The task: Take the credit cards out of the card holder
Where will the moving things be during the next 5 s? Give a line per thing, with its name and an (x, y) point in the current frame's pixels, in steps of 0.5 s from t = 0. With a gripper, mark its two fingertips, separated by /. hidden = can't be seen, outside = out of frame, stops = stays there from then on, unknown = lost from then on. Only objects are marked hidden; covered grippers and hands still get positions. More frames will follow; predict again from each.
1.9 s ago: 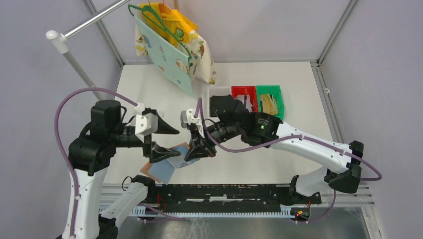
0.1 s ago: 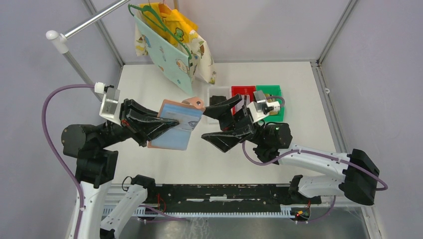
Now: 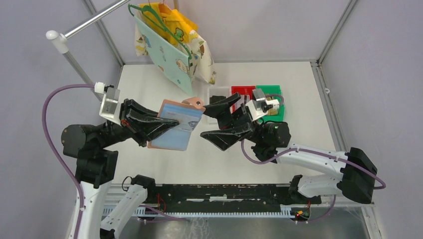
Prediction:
blue and tan card holder: (176, 125) (178, 124) (181, 124) (184, 124) (186, 123) (189, 123) (191, 122) stops
robot's left gripper: (178, 117)/(178, 117) (178, 118)/(178, 118) (181, 121)/(183, 130) (181, 141)/(181, 147) (181, 148)/(181, 156) (182, 151)/(182, 152) (188, 128)/(188, 128) stops
robot's right gripper: (201, 133)/(197, 109) (187, 119)/(186, 117) (182, 125)/(182, 125) (187, 144)/(187, 144) (184, 145)/(184, 145) (182, 148)/(182, 136) (204, 130)/(206, 118) (192, 136)/(192, 129) (193, 134)/(193, 128) stops

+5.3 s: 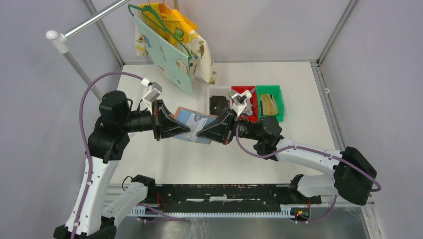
blue and tan card holder: (194, 125) (193, 124) (194, 122) (195, 122) (197, 132) (195, 150) (192, 156) (190, 159) (190, 160) (190, 159) (191, 154)
silver credit card: (197, 125) (197, 124) (201, 123) (221, 120) (251, 106) (264, 104) (256, 97) (243, 102) stops
robot's left gripper: (190, 128)/(190, 128) (189, 125)/(189, 126) (189, 126)/(189, 126) (188, 121)/(188, 122) (188, 131)/(188, 132) (184, 147)/(184, 148) (183, 153)/(183, 154) (181, 154)/(180, 156) (181, 155)/(181, 156) (181, 153)/(181, 154) (184, 149)/(183, 150)
robot's right gripper: (197, 133)/(197, 133) (197, 132)/(195, 128) (194, 127)/(194, 127) (220, 124)/(220, 124) (253, 107)/(253, 107) (268, 108)/(268, 108) (257, 95)/(257, 95) (240, 104)/(240, 104) (239, 97)/(248, 95) (217, 128)/(223, 115) (215, 147)/(220, 134)

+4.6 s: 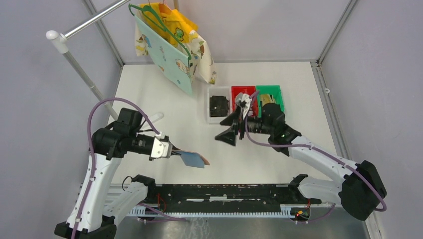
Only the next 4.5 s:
blue and tan card holder: (190, 158) (192, 153) (204, 132) (202, 134) stops
robot's left gripper: (182, 152)/(181, 153) (184, 147)/(184, 148) (190, 139)/(189, 143) (180, 125)/(184, 143) (146, 109)/(161, 115) (147, 117)/(163, 119) (145, 119)/(161, 119) (141, 116)/(158, 114) (148, 115)/(164, 115) (142, 114)/(159, 112)
robot's right gripper: (215, 138)/(220, 124) (215, 146)/(221, 134) (220, 140)/(230, 129) (240, 117)/(255, 111) (287, 114)/(306, 119) (301, 130)/(320, 138) (296, 115)/(315, 120) (288, 111)/(309, 114) (290, 114)/(310, 117) (290, 115)/(310, 117)

